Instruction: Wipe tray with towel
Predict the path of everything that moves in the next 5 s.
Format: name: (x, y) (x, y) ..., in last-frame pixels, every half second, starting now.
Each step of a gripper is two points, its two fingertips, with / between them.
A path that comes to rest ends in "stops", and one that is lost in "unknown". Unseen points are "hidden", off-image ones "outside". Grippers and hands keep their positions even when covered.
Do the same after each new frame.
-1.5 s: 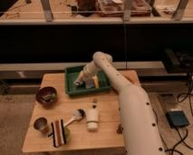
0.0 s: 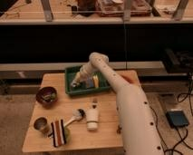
small gray towel: (74, 85) (78, 81) (80, 79) (81, 81) (82, 82) (79, 80) (76, 77) (70, 83) (76, 87) (79, 81) (72, 80)
robot's right gripper: (77, 80)/(76, 80) (84, 77)/(83, 77) (79, 74)/(78, 73) (76, 77)/(75, 77) (82, 80)/(82, 79) (87, 74)/(86, 74) (79, 73)/(78, 73) (72, 79)/(72, 79) (79, 83)/(78, 83) (82, 77)/(82, 76) (73, 77)/(72, 77)

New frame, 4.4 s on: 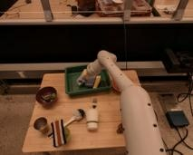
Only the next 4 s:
small gray towel: (81, 82) (71, 80) (76, 82) (80, 84) (79, 83) (74, 81) (75, 81) (81, 81) (81, 80)
blue-gray sponge: (90, 81) (90, 81) (92, 80) (93, 80) (94, 79) (94, 79) (95, 79) (97, 78) (98, 78)
robot's right gripper: (83, 78)/(82, 77) (75, 76)/(74, 76) (73, 81)/(72, 80) (82, 82)/(81, 81) (84, 76)/(83, 75) (79, 75)/(78, 74) (74, 83)/(73, 83) (83, 83)/(82, 82) (85, 76)/(84, 75)

